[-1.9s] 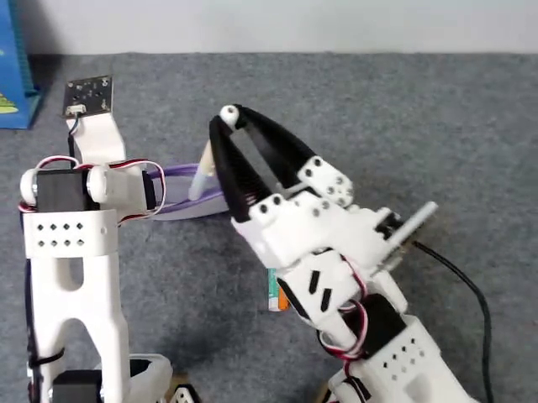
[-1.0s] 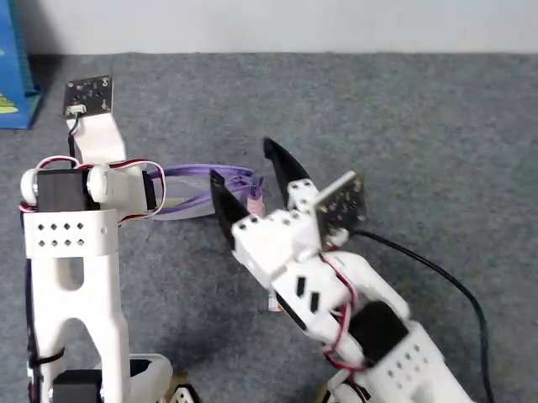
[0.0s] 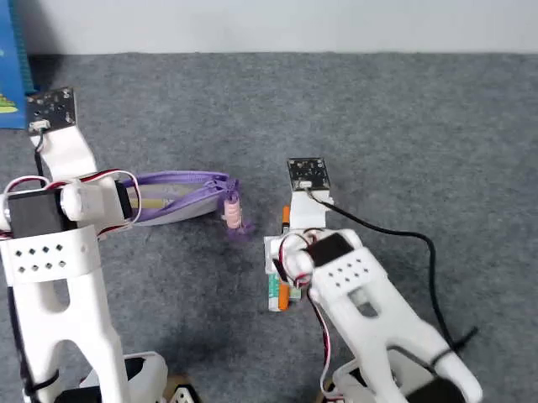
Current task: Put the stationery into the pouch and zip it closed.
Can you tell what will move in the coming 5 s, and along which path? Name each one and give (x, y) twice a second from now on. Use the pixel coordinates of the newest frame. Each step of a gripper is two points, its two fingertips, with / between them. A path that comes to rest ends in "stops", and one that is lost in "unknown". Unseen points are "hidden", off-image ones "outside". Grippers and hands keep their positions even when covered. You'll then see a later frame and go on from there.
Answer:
orange and black marker: (285, 258) (288, 258) (288, 259) (282, 257) (275, 256) (272, 255) (271, 255) (270, 245) (269, 227) (268, 209) (234, 186)
pale green eraser: (295, 280) (297, 280) (295, 278) (293, 275) (291, 272) (290, 270) hidden hidden hidden (288, 223) (256, 202)
green and white glue stick: (275, 278) (274, 278) (262, 278) (262, 278) (261, 278) (261, 278) stops
right gripper: (276, 254)/(315, 247) (278, 263)/(315, 255) (274, 264)/(309, 256) (274, 260)/(309, 253) (274, 257)/(309, 250) (271, 261)/(304, 252) (264, 266)/(296, 255) (262, 257)/(293, 246) (264, 242)/(295, 231) (267, 226)/(296, 216) (230, 210)/(268, 191)

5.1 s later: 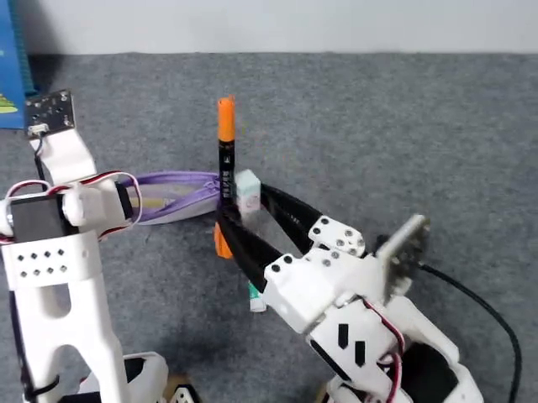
orange and black marker: (225, 181) (185, 161) (169, 157) (186, 177) hidden hidden hidden hidden hidden (160, 208) (160, 208)
pale green eraser: (248, 196) (207, 170) (188, 161) (202, 184) hidden hidden hidden hidden hidden hidden hidden
green and white glue stick: (256, 279) (256, 279) (256, 279) hidden (256, 279) (256, 279) (256, 279) (256, 279) (258, 276) (261, 272) (215, 235)
left gripper: (88, 203)/(96, 201) (98, 199)/(106, 197) (98, 199)/(106, 197) (100, 198)/(108, 197) (98, 200)/(105, 198) (92, 202)/(100, 201) stops
right gripper: (220, 207)/(261, 186) (178, 182)/(216, 155) (166, 166)/(195, 144) (176, 184)/(217, 152) (205, 185)/(244, 152) (277, 197)/(316, 179) (269, 246)/(308, 229) (245, 264)/(280, 248) (244, 262)/(271, 250) (249, 255)/(268, 247) (192, 204)/(215, 185)

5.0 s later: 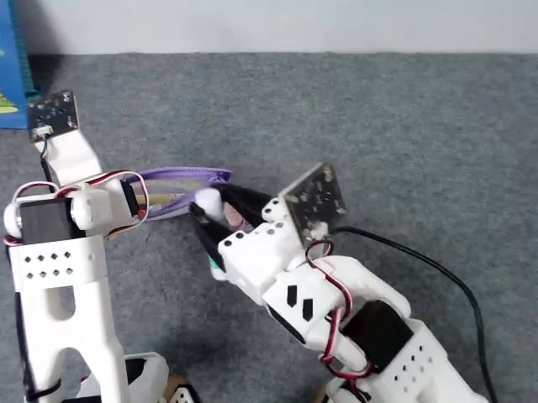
green and white glue stick: (215, 235) (186, 205) (156, 175) (170, 176) hidden (172, 198) stops
right gripper: (192, 204)/(215, 185) (161, 184)/(182, 162) (130, 164)/(149, 140) (147, 168)/(170, 141) (169, 174)/(206, 134) (218, 189)/(255, 160) (216, 199)/(242, 183) (234, 200)/(249, 192) (236, 201)/(252, 192) (232, 203)/(254, 192) (228, 205)/(255, 191)

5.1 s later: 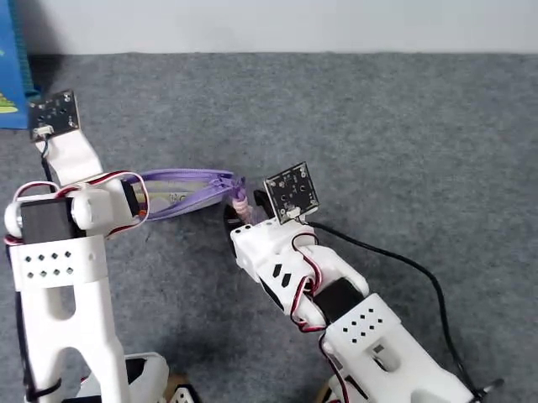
purple mesh zipper pouch: (158, 196) (158, 196) (173, 191) (230, 191) (313, 212) (328, 231) (345, 234) (353, 226) (356, 224) stops
cream pen with translucent cap: hidden hidden hidden hidden hidden (305, 226) (310, 220) (315, 216) stops
yellow click pen: (156, 200) (156, 200) (176, 192) (206, 181) hidden (335, 227) (337, 219) (339, 213) stops
orange and black marker: (160, 208) (160, 208) (160, 208) hidden hidden (361, 224) (367, 217) (371, 209) stops
pale green eraser: hidden hidden hidden hidden hidden (346, 212) (349, 207) (351, 201) stops
green and white glue stick: (172, 198) (172, 198) (184, 192) (202, 184) hidden (322, 241) (328, 234) (335, 226) stops
left gripper: (92, 203)/(100, 201) (92, 203)/(99, 201) (106, 187)/(113, 186) (178, 164)/(196, 172) (305, 164)/(348, 194) (257, 157)/(302, 189) (240, 190)/(278, 230) (259, 217)/(291, 261) (282, 223)/(312, 269) (306, 230)/(330, 276) (324, 240)/(336, 273)
right gripper: (227, 206)/(256, 191) (225, 203)/(243, 196) (230, 221)/(249, 213) (246, 262)/(266, 249) (260, 296)/(279, 283) (285, 290)/(306, 278) (308, 273)/(330, 264) (320, 263)/(342, 255) (322, 262)/(345, 254) (322, 262)/(345, 254) (330, 257)/(352, 249)

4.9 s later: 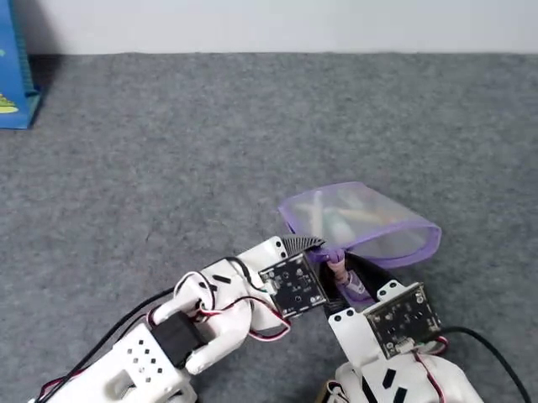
purple mesh zipper pouch: (358, 225) (355, 215) (352, 205) (356, 204) (373, 205) (377, 198) (370, 199) (370, 200) (368, 201) (367, 203) (369, 207)
cream pen with translucent cap: (317, 216) (314, 213) (310, 210) (316, 212) (332, 218) (339, 217) hidden hidden hidden hidden hidden
yellow click pen: (342, 213) (347, 206) (353, 199) (355, 200) (360, 201) (361, 200) hidden hidden hidden hidden hidden
orange and black marker: (373, 208) hidden hidden hidden hidden (381, 177) (382, 191) (382, 194) hidden (382, 199) hidden
green and white glue stick: (338, 225) (335, 216) (331, 207) (337, 209) (351, 217) (357, 217) hidden hidden hidden hidden hidden
left gripper: (325, 241)/(338, 277) (320, 234)/(329, 258) (315, 227)/(321, 239) (309, 228)/(317, 241) (300, 228)/(312, 245) (289, 235)/(320, 271) (300, 240)/(335, 283) (307, 221)/(342, 260) (296, 201)/(332, 235) (319, 191)/(350, 223) (341, 214)/(351, 229)
right gripper: (324, 263)/(346, 254) (355, 236)/(376, 230) (385, 208)/(406, 206) (413, 195)/(437, 190) (430, 186)/(455, 183) (416, 183)/(440, 181) (383, 193)/(405, 189) (380, 195)/(403, 190) (381, 195)/(403, 190) (379, 197)/(401, 192) (412, 191)/(437, 188)

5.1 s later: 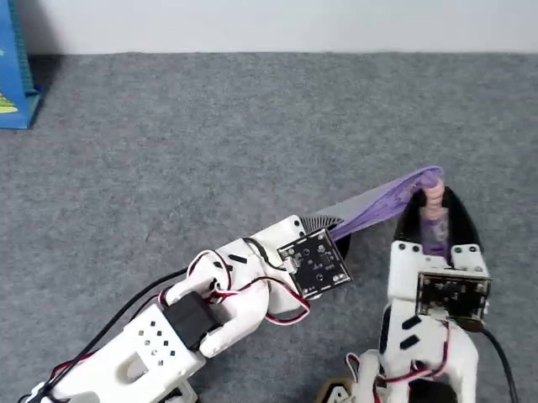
purple mesh zipper pouch: (370, 208) (368, 211) (367, 214) (334, 205) (294, 194) (254, 183) (214, 222) (204, 241) stops
cream pen with translucent cap: hidden hidden hidden hidden hidden (248, 220) (234, 243) (227, 257) stops
yellow click pen: hidden hidden hidden hidden hidden (256, 201) (232, 218) (224, 229) stops
orange and black marker: hidden hidden hidden hidden hidden (256, 176) (216, 206) (204, 221) stops
green and white glue stick: hidden hidden hidden hidden hidden (259, 207) (222, 238) (203, 255) stops
left gripper: (345, 221)/(351, 231) (339, 221)/(345, 231) (334, 222)/(339, 231) (294, 214)/(308, 225) (245, 205)/(270, 218) (196, 195)/(233, 211) (152, 203)/(196, 213) (138, 204)/(161, 208) (145, 219)/(153, 221) (154, 245)/(162, 247) (156, 254)/(164, 256)
right gripper: (420, 190)/(446, 186) (444, 191)/(471, 185) (468, 193)/(496, 183) (455, 203)/(495, 197) (434, 214)/(486, 215) (412, 226)/(478, 233) (408, 230)/(475, 238) (400, 234)/(432, 237) (387, 251)/(397, 251) (374, 276)/(384, 277) (371, 293)/(381, 294)

